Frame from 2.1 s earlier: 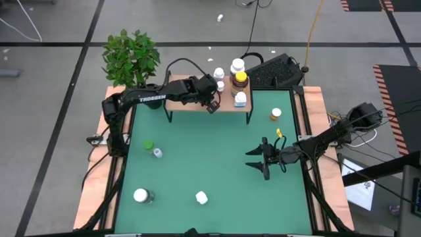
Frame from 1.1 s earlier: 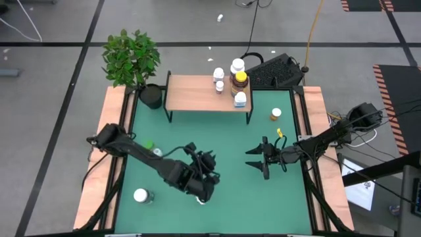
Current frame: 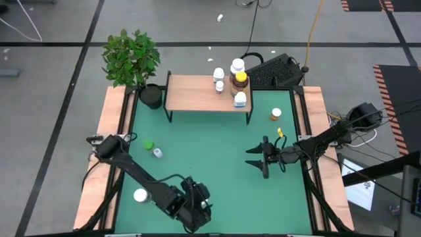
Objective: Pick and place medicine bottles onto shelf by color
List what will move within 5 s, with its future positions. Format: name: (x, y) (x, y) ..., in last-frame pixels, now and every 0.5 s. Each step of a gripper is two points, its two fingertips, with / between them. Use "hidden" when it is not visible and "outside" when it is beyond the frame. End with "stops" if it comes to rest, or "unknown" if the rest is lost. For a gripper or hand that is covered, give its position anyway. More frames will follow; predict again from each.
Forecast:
white bottle with blue label: (203, 202) (203, 199) hidden hidden hidden (202, 190) hidden hidden hidden hidden (217, 102)
robot's left gripper: (205, 190)/(213, 205) (201, 190)/(208, 202) (199, 192)/(202, 203) (202, 191)/(200, 203) (199, 179)/(201, 197) (197, 183)/(207, 195) (200, 186)/(206, 193) (200, 178)/(203, 186) (208, 156)/(209, 165) (216, 114)/(218, 122) (215, 93)/(217, 100)

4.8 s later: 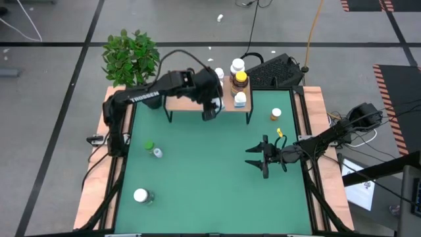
robot's left gripper: (216, 98)/(218, 106) (215, 93)/(216, 101) (216, 93)/(216, 101) (217, 91)/(217, 102) (214, 90)/(215, 102) (201, 92)/(205, 102) (207, 91)/(211, 99) (209, 88)/(213, 95) (193, 87)/(198, 95) (184, 121)/(189, 130) (167, 157)/(173, 164)

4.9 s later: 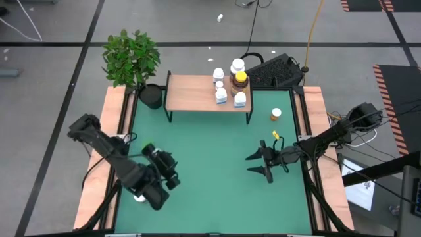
robot's left gripper: (173, 153)/(178, 161) (162, 152)/(168, 158) (153, 139)/(160, 145) (149, 136)/(159, 146) (149, 137)/(157, 148) (145, 137)/(153, 148) (146, 138)/(153, 147) (147, 140)/(154, 146) (152, 137)/(161, 141) (150, 133)/(161, 142) (152, 133)/(160, 143)

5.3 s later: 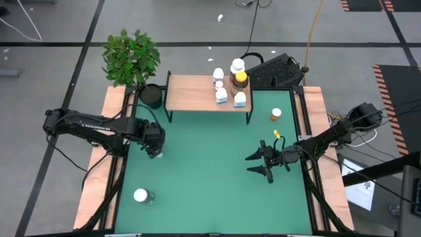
green-capped bottle: hidden hidden hidden hidden hidden hidden hidden hidden (180, 125) (199, 99) hidden
robot's left gripper: (150, 134)/(156, 146) (151, 136)/(156, 143) (150, 136)/(157, 142) (148, 132)/(159, 142) (155, 130)/(162, 143) (152, 132)/(158, 142) (154, 133)/(160, 139) (163, 134)/(169, 140) (175, 120)/(181, 126) (192, 88)/(198, 94) (192, 72)/(198, 78)

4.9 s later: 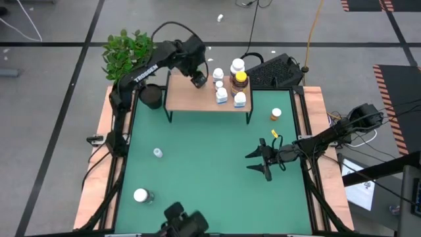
robot's left gripper: (193, 74)/(199, 80) (196, 71)/(202, 78) (200, 72)/(206, 78) (199, 70)/(205, 78) (188, 73)/(197, 83) (186, 89)/(193, 99) (211, 153)/(213, 164) (212, 156)/(214, 165) stops
robot's right gripper: (246, 166)/(245, 157) (246, 165)/(245, 156) (246, 165)/(245, 156) (246, 165)/(245, 156) (245, 165)/(244, 156) (250, 151)/(251, 142) (273, 122)/(279, 115) (274, 112)/(281, 106) (271, 112)/(280, 105) (272, 114)/(280, 109) (275, 117)/(281, 112)

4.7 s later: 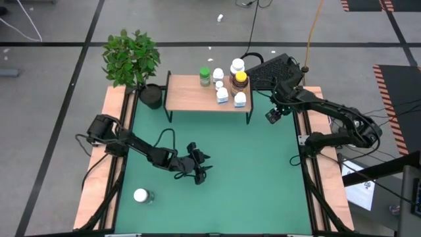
orange pill bottle with white cap: hidden (278, 115) (272, 119) hidden hidden hidden hidden (206, 85) (206, 89) stops
robot's right gripper: (273, 114)/(280, 109) (276, 116)/(282, 112) (273, 119)/(278, 113) (247, 134)/(251, 126) (217, 119)/(218, 109) (209, 97)/(210, 87) (207, 92)/(207, 82) (208, 90)/(208, 80) (208, 93)/(208, 84) stops

